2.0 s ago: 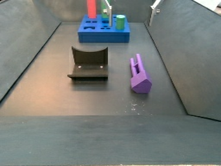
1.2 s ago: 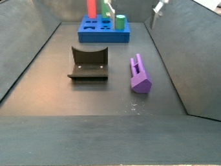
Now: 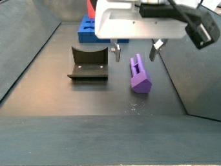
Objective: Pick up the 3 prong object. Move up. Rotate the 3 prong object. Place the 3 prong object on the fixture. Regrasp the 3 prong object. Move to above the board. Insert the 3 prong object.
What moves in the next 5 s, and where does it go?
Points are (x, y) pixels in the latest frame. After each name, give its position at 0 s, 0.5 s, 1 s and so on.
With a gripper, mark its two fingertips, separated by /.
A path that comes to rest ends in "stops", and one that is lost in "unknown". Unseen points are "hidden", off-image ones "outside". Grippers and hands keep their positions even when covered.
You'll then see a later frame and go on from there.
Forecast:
purple 3 prong object: (140, 75) (140, 75) (140, 75) (140, 75) (140, 75) (144, 75) (145, 74) (145, 71) (144, 59) (142, 47) (144, 45)
gripper: (120, 60)/(149, 59) (125, 65)/(153, 67) (127, 78)/(154, 79) (131, 83)/(157, 83) (129, 87)/(155, 87) (137, 87)/(149, 87) (138, 86)/(150, 86) (138, 84)/(150, 84) (140, 75)/(153, 75) (134, 60)/(147, 60) (135, 53)/(148, 54)

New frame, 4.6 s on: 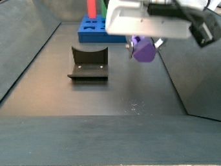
purple 3 prong object: (142, 44) (145, 45) (148, 45) (152, 46) (155, 50) (160, 52) (162, 56) (161, 58) (156, 60) (151, 61) (146, 63)
gripper: (134, 57)/(147, 58) (135, 53)/(148, 55) (135, 52)/(147, 56) (136, 51)/(146, 57) (138, 50)/(144, 57) (140, 50)/(142, 58) (142, 50)/(140, 57) (144, 51)/(138, 57) (146, 52)/(136, 55) (147, 53)/(135, 54) (148, 54)/(135, 54)

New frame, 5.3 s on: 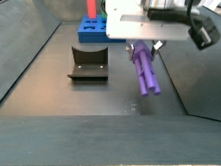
purple 3 prong object: (145, 68) (143, 79) (141, 87) (141, 88) stops
gripper: (147, 60)/(135, 59) (145, 70)/(133, 69) (143, 75)/(132, 75) (143, 77)/(132, 77) (150, 73)/(125, 73) (152, 65)/(126, 64) (153, 58)/(127, 61) (150, 57)/(130, 65) (146, 55)/(134, 68) (142, 54)/(138, 70) (137, 54)/(143, 70)

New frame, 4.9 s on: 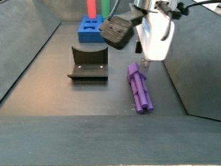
gripper: (138, 54)/(143, 70) (134, 54)/(147, 70) (130, 55)/(151, 69) (128, 57)/(153, 67) (127, 59)/(154, 64) (127, 62)/(154, 63) (126, 69)/(152, 71) (126, 75)/(151, 76) (125, 78)/(150, 79) stops

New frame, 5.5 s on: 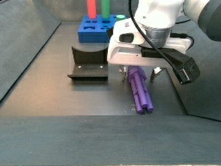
purple 3 prong object: (139, 87) (139, 87) (139, 87) (139, 87) (140, 86) (142, 79) (143, 70) (145, 61) (148, 49) (152, 37) (145, 20)
gripper: (125, 78)/(150, 80) (125, 78)/(150, 80) (125, 78)/(150, 80) (125, 78)/(150, 80) (132, 79)/(143, 79) (133, 71)/(144, 72) (133, 64)/(145, 65) (134, 56)/(147, 57) (136, 47)/(149, 48) (138, 36)/(152, 37) (131, 20)/(146, 22)

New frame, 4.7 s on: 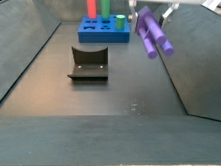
purple 3 prong object: (153, 32) (140, 12) (128, 4) (118, 4) (103, 16) (91, 20) (91, 22) (90, 33) (90, 51) (90, 52) (90, 53)
gripper: (139, 31)/(153, 32) (125, 15)/(140, 17) (114, 7)/(130, 9) (105, 5)/(121, 7) (96, 12)/(109, 13) (83, 12)/(96, 12) (85, 10)/(97, 9) (85, 17)/(97, 17) (86, 37)/(97, 37) (86, 39)/(97, 39) (79, 37)/(103, 37)

